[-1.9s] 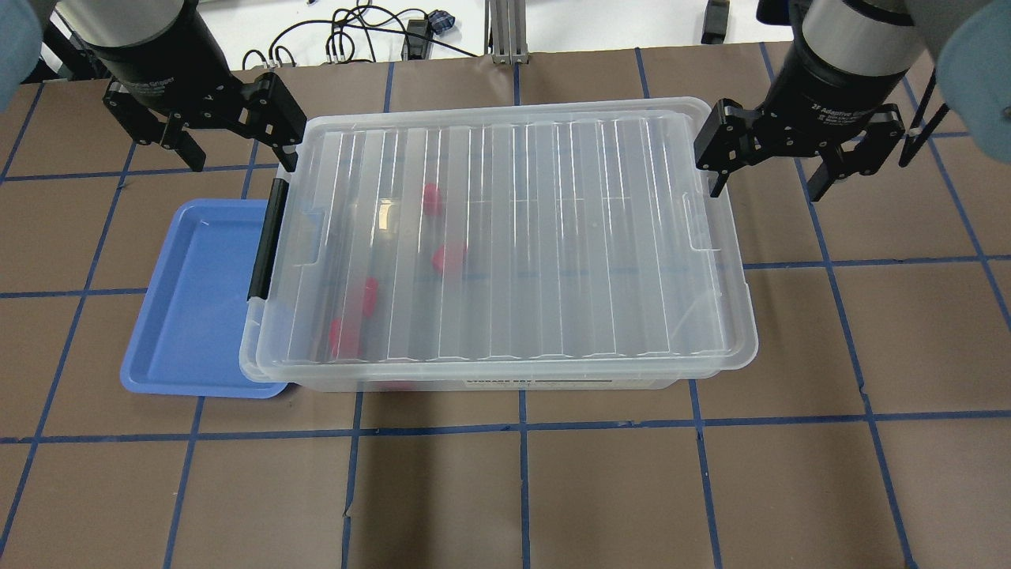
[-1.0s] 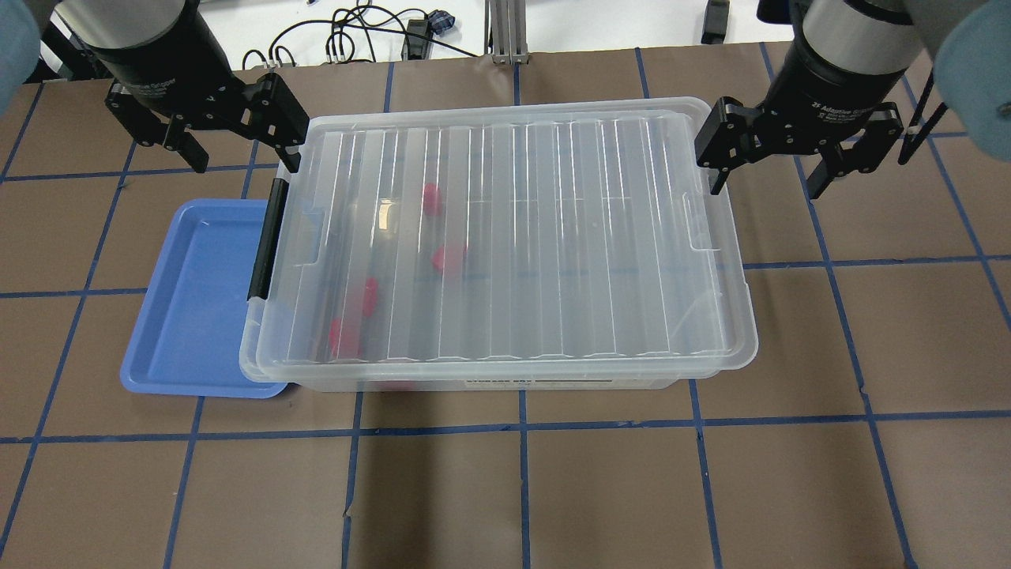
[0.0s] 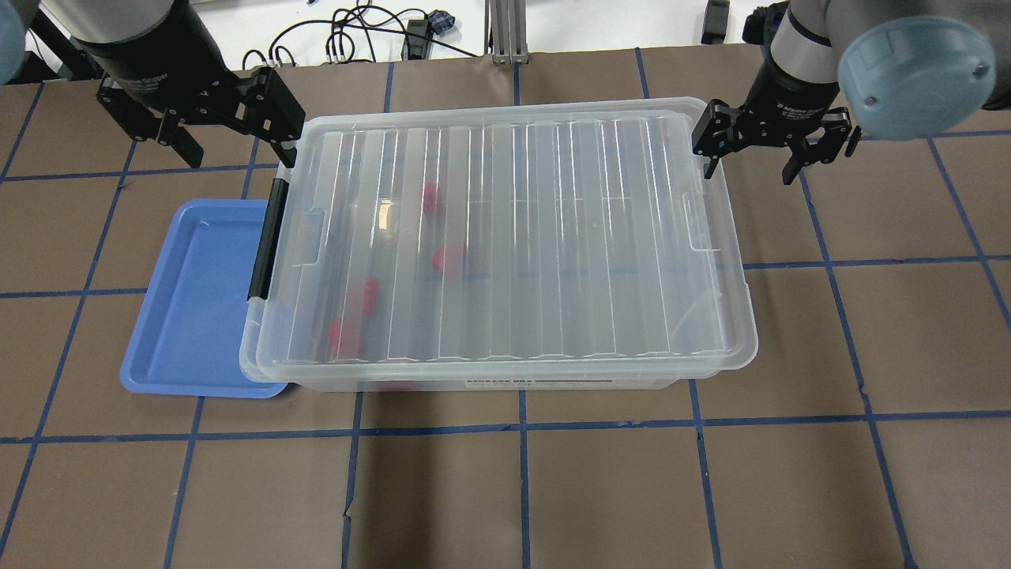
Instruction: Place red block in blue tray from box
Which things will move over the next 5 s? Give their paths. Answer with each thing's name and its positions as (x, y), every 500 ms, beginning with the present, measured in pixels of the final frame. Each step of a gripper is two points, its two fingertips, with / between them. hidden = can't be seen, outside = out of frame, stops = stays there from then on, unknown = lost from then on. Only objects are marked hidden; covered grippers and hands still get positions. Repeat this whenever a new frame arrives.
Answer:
clear plastic lid: (505, 236) (505, 236) (505, 236) (509, 235) (516, 233) (547, 232) (582, 231) (612, 231) (630, 230) (649, 229) (651, 229)
robot's left gripper: (203, 162)/(287, 158) (198, 160)/(283, 157) (196, 156)/(281, 153) (196, 155)/(281, 152) (197, 153)/(282, 150) (193, 152)/(279, 149) (196, 165)/(282, 161) (201, 171)/(286, 167) (208, 174)/(292, 171) (210, 174)/(294, 172) (222, 183)/(304, 182)
robot's right gripper: (694, 166)/(763, 169) (695, 176)/(762, 179) (696, 180)/(762, 184) (697, 184)/(762, 187) (700, 182)/(764, 184) (731, 174)/(795, 174) (771, 169)/(835, 166) (803, 167)/(867, 163) (815, 166)/(880, 160) (823, 165)/(888, 157) (826, 162)/(891, 154)

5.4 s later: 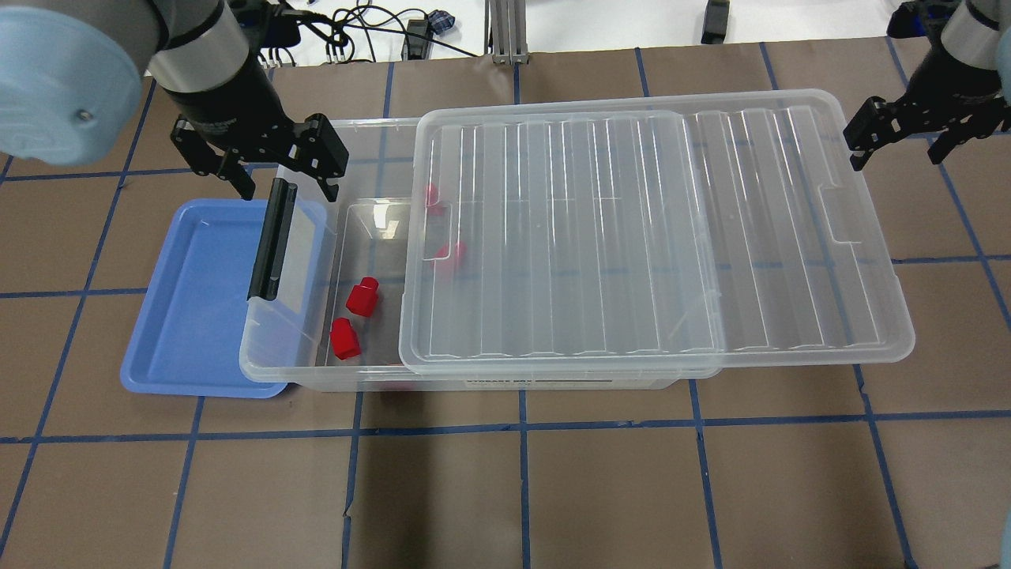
robot's left gripper: (265, 200)/(338, 198) (311, 247)/(374, 239) (330, 265)/(388, 256) (335, 274)/(393, 265) (339, 284)/(395, 275) (342, 290)/(397, 282) (339, 297)/(394, 289) (342, 303)/(395, 296) (341, 303)/(392, 298) stops
robot's right gripper: (840, 152)/(911, 144) (874, 153)/(962, 147) (874, 164)/(963, 159) (855, 173)/(943, 166) stops

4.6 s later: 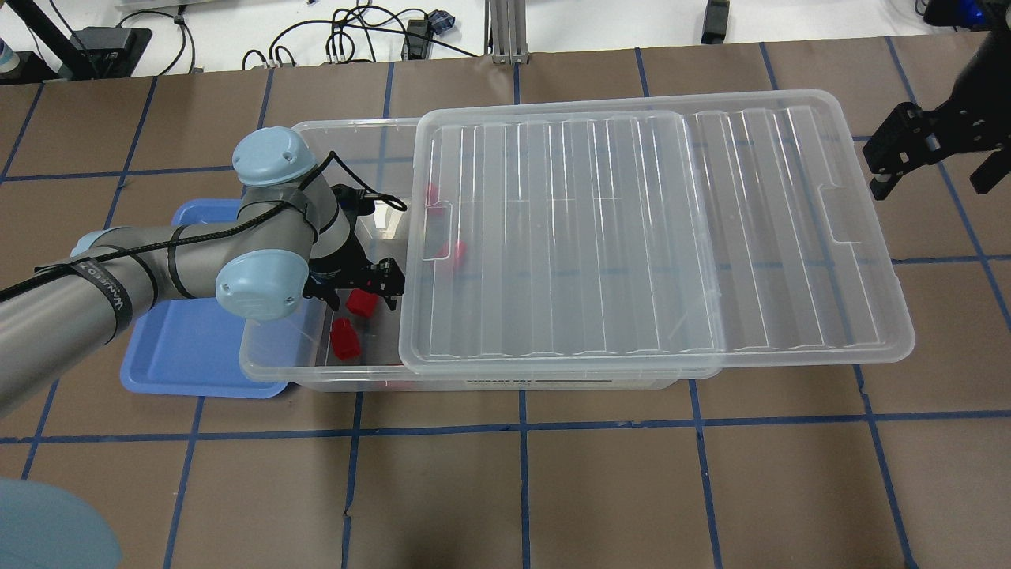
red block: (363, 297) (365, 298) (366, 297) (353, 273) (337, 253) (292, 264) (248, 276) (208, 287) (223, 294) stops
robot's left gripper: (338, 305)/(389, 301) (344, 306)/(391, 303) (356, 305)/(382, 304) (353, 284)/(373, 283) (328, 251)/(351, 249) (227, 230)/(251, 228) (181, 268)/(200, 266) (208, 299)/(226, 298) (179, 283)/(226, 279) (140, 211)/(199, 209) (218, 160)/(291, 156)
robot's right gripper: (853, 177)/(941, 168) (853, 177)/(941, 168) (853, 177)/(941, 169) (854, 177)/(941, 169) (854, 177)/(942, 169) (858, 178)/(945, 170) (904, 175)/(989, 167) (922, 174)/(997, 166) (899, 197)/(967, 191) (882, 217)/(947, 211) (864, 217)/(929, 209)

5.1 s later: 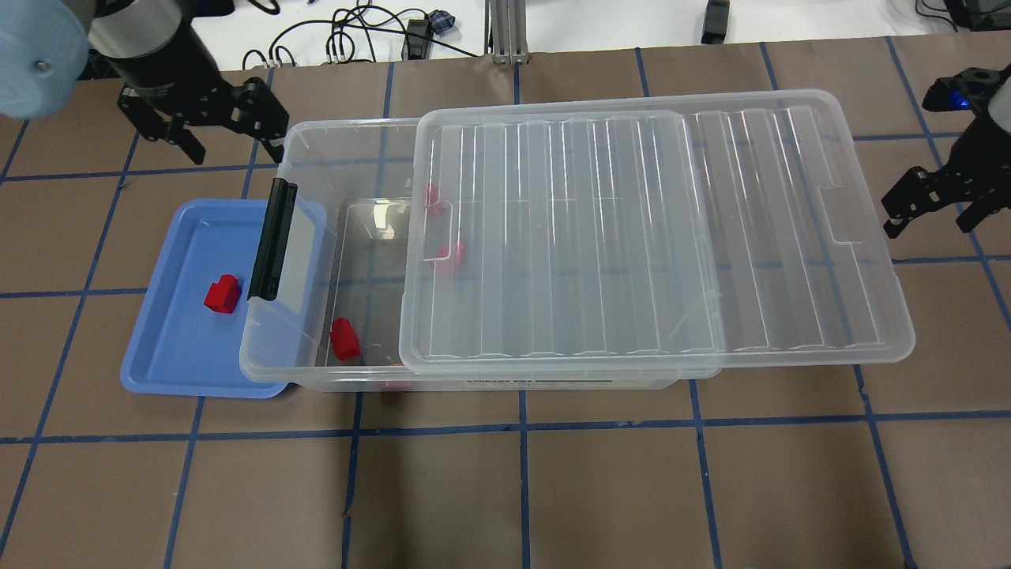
clear plastic lid: (651, 229) (637, 230) (582, 232) (540, 232) (514, 234) stops
robot's left gripper: (232, 158)/(307, 155) (206, 169)/(288, 176) (202, 177)/(285, 183) (214, 178)/(292, 178) (222, 179)/(298, 177) (219, 173)/(295, 173) (214, 169)/(292, 168) (214, 170)/(291, 170) (219, 172)/(296, 171) (222, 182)/(299, 182) (225, 186)/(301, 187)
robot's right gripper: (858, 216)/(922, 208) (840, 215)/(905, 208) (792, 214)/(858, 208) (746, 216)/(812, 211) (730, 218)/(796, 213) (724, 218)/(789, 214) (731, 202)/(797, 197) (756, 179)/(836, 176) (722, 197)/(806, 197) (710, 201)/(793, 202) (710, 205)/(793, 206)

